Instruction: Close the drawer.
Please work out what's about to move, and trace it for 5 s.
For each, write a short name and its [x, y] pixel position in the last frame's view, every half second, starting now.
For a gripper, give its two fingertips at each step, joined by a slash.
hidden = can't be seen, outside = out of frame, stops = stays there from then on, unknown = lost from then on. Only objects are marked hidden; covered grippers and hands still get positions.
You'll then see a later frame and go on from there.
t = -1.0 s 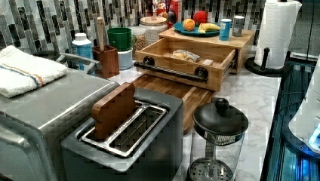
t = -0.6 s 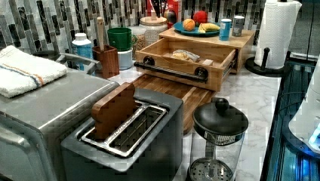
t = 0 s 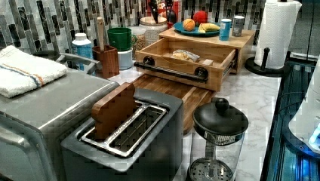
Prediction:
wooden drawer with black handle: [185, 62] [185, 62] [185, 62] [185, 62] [185, 62] [185, 62] [185, 62] [188, 59] [194, 55] [199, 51] [202, 49]
black robot gripper: [157, 23]/[169, 19] [145, 26]/[168, 22] [134, 33]/[155, 29] [138, 55]/[148, 51] [147, 74]/[150, 71] [163, 89]/[165, 86] [171, 88]/[173, 86] [177, 82]/[178, 80] [182, 74]/[183, 73] [189, 68]/[190, 67] [192, 64]/[194, 63]

